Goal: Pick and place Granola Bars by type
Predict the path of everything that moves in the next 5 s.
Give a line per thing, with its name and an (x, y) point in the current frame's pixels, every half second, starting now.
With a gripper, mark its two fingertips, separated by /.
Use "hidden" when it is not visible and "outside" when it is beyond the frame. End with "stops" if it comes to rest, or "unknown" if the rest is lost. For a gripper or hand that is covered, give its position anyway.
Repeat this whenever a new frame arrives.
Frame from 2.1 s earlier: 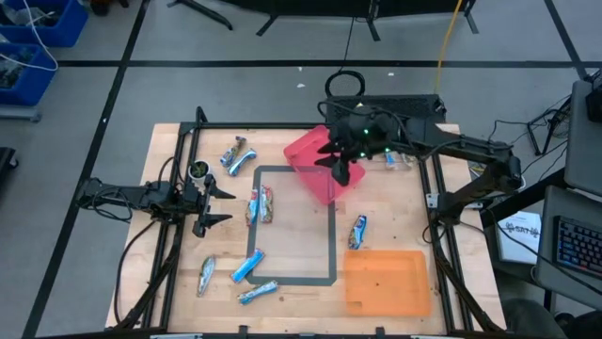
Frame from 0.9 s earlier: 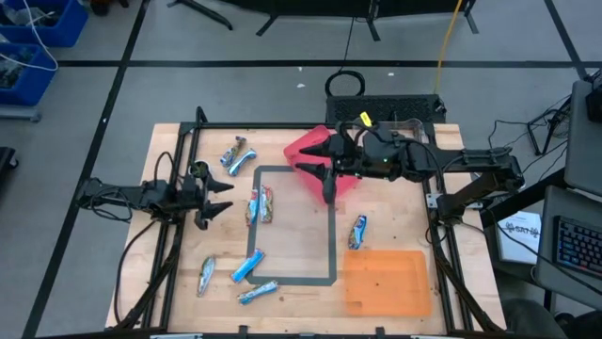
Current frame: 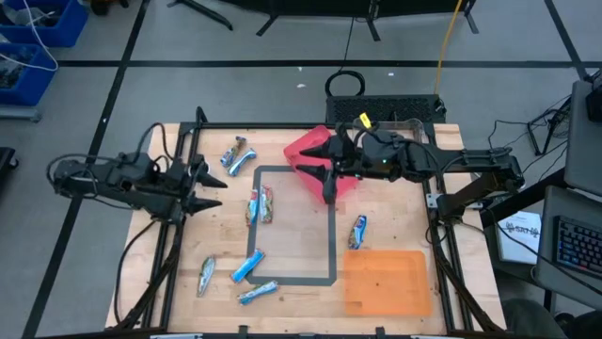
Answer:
robot's left gripper: (230, 189)/(224, 205) (238, 210)/(227, 223) (256, 216)/(243, 228) (253, 218)/(249, 236) (250, 227)/(252, 246) (239, 254)/(245, 269) (238, 277)/(244, 293) (239, 274)/(246, 290) (235, 274)/(246, 295) (236, 279)/(246, 299) (242, 284)/(251, 304)
robot's right gripper: (297, 165)/(300, 154) (299, 178)/(300, 165) (310, 174)/(311, 161) (320, 174)/(320, 161) stops

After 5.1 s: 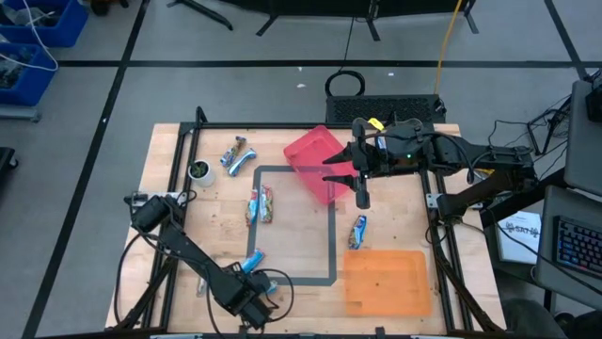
silver and light blue granola bar: (258, 292) (258, 292) (258, 292) (259, 292) (261, 291) (262, 291) hidden hidden hidden (253, 210) (263, 192)
robot's left gripper: (239, 285)/(247, 304) (236, 286)/(244, 305) (238, 290)/(244, 306) (243, 295)/(248, 309) (248, 291)/(253, 305) (251, 293)/(253, 297) (252, 295)/(252, 296) (245, 291)/(245, 292) (234, 261)/(234, 261) (227, 225)/(227, 225) (241, 189)/(242, 189)

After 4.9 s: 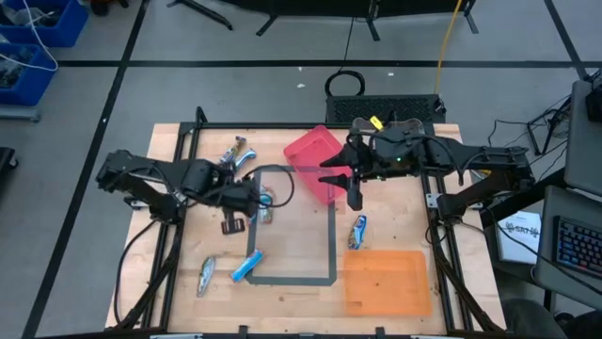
silver and light blue granola bar: (262, 196) (267, 178) (272, 162) (281, 156) (290, 149) (295, 144) stops
robot's left gripper: (239, 198)/(239, 199) (256, 158)/(256, 159) (272, 143)/(272, 143) (277, 132)/(277, 132) (291, 133)/(291, 133) (300, 133)/(300, 133) (300, 131)/(300, 131) (301, 132)/(301, 132) (307, 125)/(302, 127) (297, 100)/(294, 113) (262, 72)/(274, 92)
robot's right gripper: (319, 179)/(320, 166) (315, 178)/(317, 165) (307, 168)/(310, 148) (296, 148)/(304, 132) (286, 154)/(292, 137) (286, 156)/(291, 139) (286, 156)/(290, 144) (288, 150)/(288, 149) (288, 153)/(288, 152) (289, 152)/(289, 152) (292, 149)/(292, 148)

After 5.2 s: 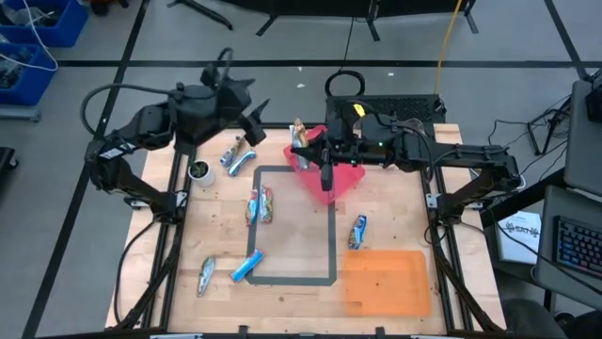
silver and light blue granola bar: (300, 144) (308, 135) (329, 121) (366, 103) (382, 98) (395, 103) (403, 115) (400, 120) (399, 133) (399, 143) (399, 150)
robot's left gripper: (256, 82)/(270, 100) (252, 111)/(262, 125) (218, 100)/(229, 113) (186, 104)/(197, 115) (170, 101)/(181, 111) (193, 123)/(201, 133) (224, 149)/(228, 159) (227, 154)/(230, 165) (218, 152)/(221, 162) stops
robot's right gripper: (292, 148)/(292, 147) (301, 139)/(302, 138) (321, 126)/(321, 125) (358, 105)/(358, 105) (377, 103)/(377, 103) (389, 104)/(390, 104) (397, 115)/(397, 115) (394, 117)/(394, 117) (390, 128)/(390, 128) (390, 143)/(390, 143) (389, 149)/(389, 149)

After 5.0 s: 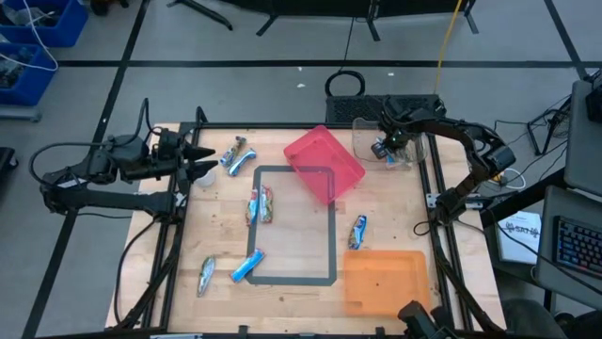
robot's left gripper: (218, 152)/(221, 162) (219, 153)/(221, 164) (219, 153)/(221, 165) (220, 166)/(224, 174) (219, 182)/(228, 186) (225, 189)/(242, 190) (235, 195)/(251, 196) (239, 207)/(255, 209) (240, 213)/(256, 216) (243, 213)/(250, 214) (248, 215)/(248, 215)
robot's right gripper: (389, 149)/(389, 149) (389, 150)/(392, 148) (385, 136)/(393, 131) (365, 139)/(372, 132) (339, 157)/(342, 148) (330, 174)/(330, 161) (332, 186)/(330, 173) (333, 193)/(330, 180) (334, 199)/(331, 186) stops

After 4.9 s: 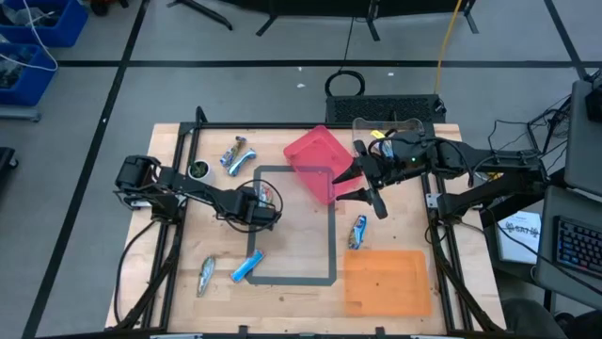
blue granola bar with pink end: hidden hidden (258, 184) (278, 157) (298, 146) (314, 149) (326, 152) (326, 155) (328, 159) (335, 165) (340, 169)
robot's left gripper: (247, 214)/(248, 214) (247, 213)/(247, 213) (255, 193)/(255, 193) (271, 161)/(271, 161) (293, 158)/(293, 158) (313, 158)/(313, 158) (323, 158)/(323, 158) (323, 164)/(323, 164) (323, 166)/(323, 166) (321, 168)/(321, 185) (291, 142)/(295, 166)
robot's right gripper: (336, 198)/(333, 184) (337, 197)/(334, 184) (336, 189)/(333, 175) (332, 171)/(330, 153) (311, 156)/(314, 138) (310, 155)/(313, 136) (322, 161)/(322, 141) (321, 165)/(322, 146) (322, 156)/(322, 154) (328, 154)/(328, 154) (337, 166)/(337, 166)

